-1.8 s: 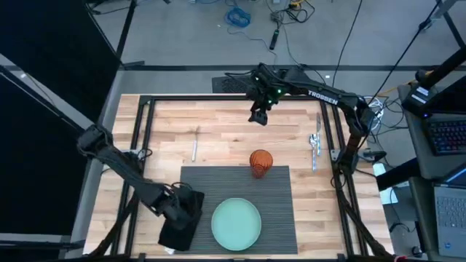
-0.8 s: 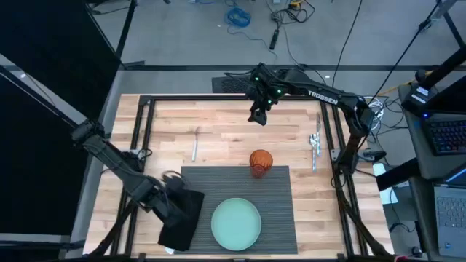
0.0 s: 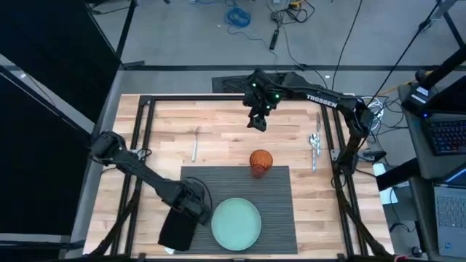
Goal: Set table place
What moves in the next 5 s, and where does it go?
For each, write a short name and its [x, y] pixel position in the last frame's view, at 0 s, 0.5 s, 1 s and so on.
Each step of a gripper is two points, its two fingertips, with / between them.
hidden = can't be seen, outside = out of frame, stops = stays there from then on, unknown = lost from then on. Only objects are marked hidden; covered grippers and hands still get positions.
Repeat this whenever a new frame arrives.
black folded napkin: [181, 220] [178, 214] [178, 214] [178, 214] [177, 216] [176, 217] [176, 217] [176, 214] stops
left gripper: [200, 220]/[203, 217] [195, 212]/[198, 210] [197, 224]/[200, 221] [198, 235]/[201, 232] [195, 241]/[197, 238] [198, 239]/[201, 236] [200, 212]/[203, 209] [192, 196]/[196, 193] [184, 183]/[190, 180] [188, 162]/[195, 161] [191, 142]/[201, 142]
right gripper: [247, 126]/[249, 127] [247, 126]/[249, 127] [246, 126]/[249, 127] [246, 126]/[248, 127] [247, 126]/[249, 127] [247, 126]/[250, 127] [248, 126]/[250, 128] [246, 131]/[248, 133] [245, 133]/[247, 134] [251, 117]/[253, 119] [256, 102]/[258, 103]

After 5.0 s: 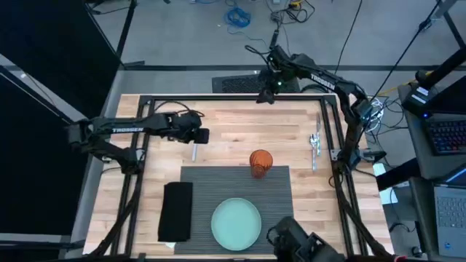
silver fork: [195, 143] [195, 143] [195, 143] [195, 143] [195, 143] [198, 142] [202, 132] [195, 131] [180, 148] [182, 188] [183, 203]
left gripper: [191, 142]/[201, 142] [191, 143]/[200, 144] [191, 145]/[200, 146] [190, 146]/[199, 148] [192, 147]/[197, 148] [194, 147]/[197, 148] [196, 136]/[198, 137] [188, 136]/[190, 138] [176, 154]/[179, 155] [179, 193]/[182, 194] [181, 209]/[183, 209]
right gripper: [256, 102]/[258, 103] [253, 103]/[255, 104] [249, 103]/[251, 105] [245, 104]/[248, 106] [246, 105]/[248, 106] [246, 105]/[248, 106] [249, 104]/[252, 105] [260, 100]/[263, 102] [278, 101]/[280, 103] [289, 117]/[290, 119] [286, 123]/[287, 125]

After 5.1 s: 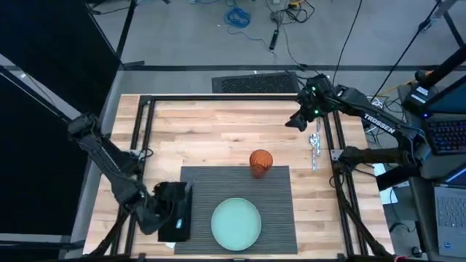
right gripper: [285, 124]/[286, 126] [271, 137]/[272, 139] [272, 147]/[273, 149] [273, 152]/[274, 155] [275, 151]/[276, 154] [277, 150]/[277, 154] [278, 148]/[277, 153] [277, 146]/[276, 152] stops

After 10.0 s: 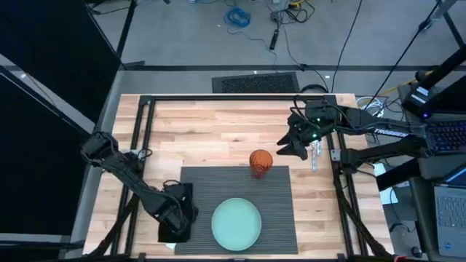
left gripper: [175, 219]/[183, 220] [173, 218]/[180, 218] [176, 214]/[180, 215] [177, 213]/[182, 213] [177, 212]/[183, 212] [178, 210]/[185, 211] [172, 204]/[180, 205] [174, 168]/[183, 166] [182, 114]/[191, 106] [167, 92]/[173, 84] [165, 84]/[173, 75]
right gripper: [277, 143]/[276, 153] [277, 143]/[276, 153] [277, 143]/[276, 153] [277, 143]/[276, 153] [277, 143]/[276, 153] [277, 143]/[276, 153] [275, 138]/[274, 147] [278, 130]/[274, 137] [285, 106]/[278, 115] [293, 79]/[292, 90] [296, 78]/[299, 87]

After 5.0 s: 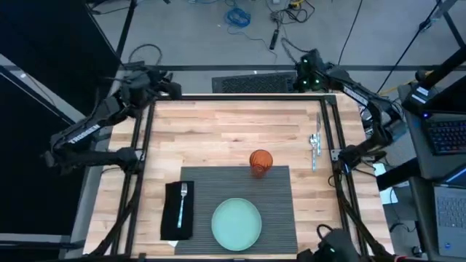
silver table knife: [318, 135] [318, 135] [318, 135] [318, 135] [318, 135] [318, 135] [318, 135] [318, 131] [316, 126] [315, 120] [301, 157]
left gripper: [165, 84]/[173, 75] [168, 90]/[176, 82] [170, 93]/[178, 85] stops
right gripper: [296, 78]/[299, 87] [298, 103]/[303, 110] [305, 122]/[312, 126] [316, 129]/[324, 131] [318, 135]/[326, 136] [317, 139]/[324, 140] [316, 142]/[322, 142] [315, 140]/[320, 140] [315, 135]/[319, 135] [315, 130]/[317, 130] [301, 165]/[303, 165]

